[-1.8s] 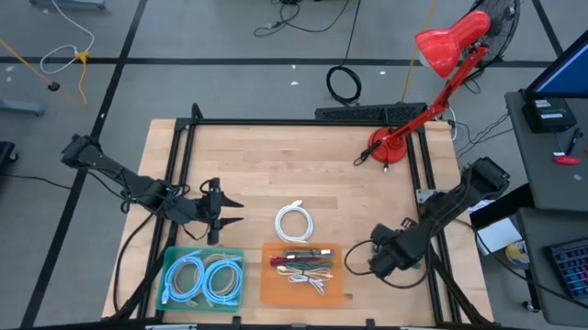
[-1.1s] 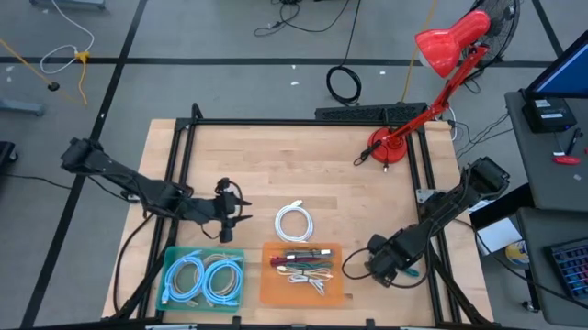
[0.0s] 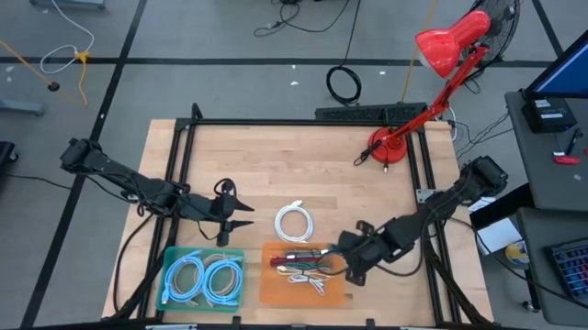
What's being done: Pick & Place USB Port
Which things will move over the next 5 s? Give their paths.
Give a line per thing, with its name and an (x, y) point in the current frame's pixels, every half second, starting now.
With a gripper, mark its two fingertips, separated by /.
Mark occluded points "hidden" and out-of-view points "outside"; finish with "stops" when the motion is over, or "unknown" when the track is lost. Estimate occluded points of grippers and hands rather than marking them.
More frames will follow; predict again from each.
teal bundled USB cable: (339, 260) (307, 265) (309, 271) (312, 275) stops
white coiled cable: (294, 224) (294, 224) (294, 224) (294, 224) (294, 224) (294, 224) (294, 224) (294, 225) (295, 222) (290, 208) (282, 181)
robot's left gripper: (255, 211)/(254, 222) (255, 211)/(254, 222) (254, 211)/(253, 222) (254, 211)/(253, 222) (254, 211)/(253, 222) (253, 210)/(253, 222) (253, 210)/(252, 222) (253, 210)/(252, 222) (253, 210)/(252, 222) (253, 210)/(252, 222) (251, 192)/(254, 203)
robot's right gripper: (348, 258)/(349, 257) (312, 264)/(312, 263) (317, 279)/(317, 278) (314, 282)/(313, 278) (303, 271)/(301, 263) (291, 216)/(293, 208) (301, 208)/(304, 202) (300, 214)/(304, 208) (300, 213)/(301, 211) (293, 196)/(294, 195) (293, 166)/(294, 165)

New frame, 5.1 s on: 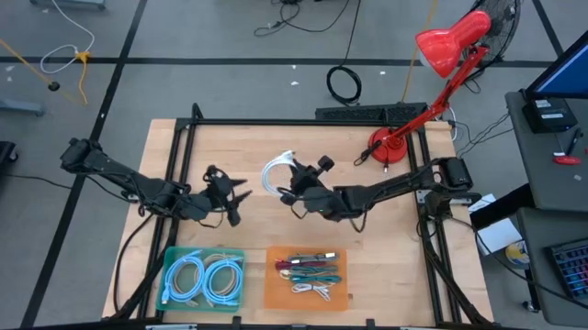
white coiled cable: (280, 175) (273, 165) (267, 174) (264, 179) (262, 187) (255, 207) (257, 244) (248, 261) (228, 274) (212, 276) (214, 275)
robot's left gripper: (249, 183)/(253, 193) (238, 172)/(247, 180) (249, 173)/(258, 181) (248, 171)/(257, 179) (246, 183)/(248, 185) (239, 201)/(241, 203) (228, 238)/(229, 241) (241, 232)/(242, 234) (211, 265)/(213, 266) (197, 266)/(199, 267) (199, 264)/(201, 265)
robot's right gripper: (291, 162)/(293, 160) (285, 154)/(286, 153) (278, 161)/(279, 159) (276, 167)/(278, 166) (277, 183)/(279, 179) (279, 209)/(283, 203) (287, 185)/(292, 179) (288, 179)/(293, 174) stops

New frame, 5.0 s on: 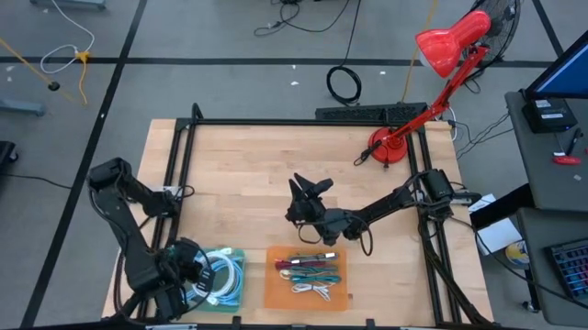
robot's left gripper: (199, 264)/(201, 265) (204, 265)/(206, 267) (201, 264)/(210, 270) (217, 257)/(225, 265) (228, 228)/(234, 239) (227, 227)/(233, 238) (228, 220)/(235, 230) stops
robot's right gripper: (291, 178)/(295, 174) (291, 178)/(295, 173) (291, 178)/(295, 173) (290, 179)/(294, 174) (278, 192)/(279, 191) (298, 181)/(298, 181) (351, 185)/(351, 185) (358, 194)/(358, 194) (360, 204)/(360, 204) (361, 202)/(361, 202) (365, 194)/(365, 194)

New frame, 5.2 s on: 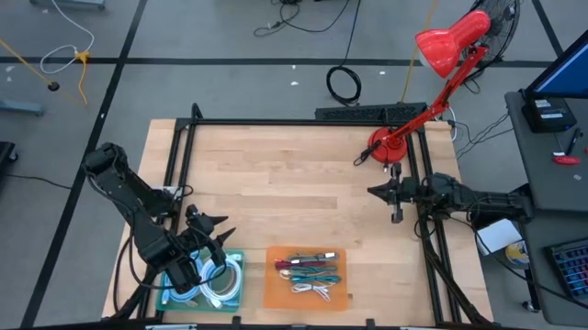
robot's left gripper: (229, 217)/(236, 228) (229, 217)/(236, 228) (229, 218)/(236, 229) (229, 218)/(236, 229) (229, 217)/(229, 218) (220, 195)/(220, 195) (234, 197)/(234, 197) (241, 179)/(241, 179) (238, 180)/(238, 181) (233, 182)/(233, 182) (231, 183)/(231, 183)

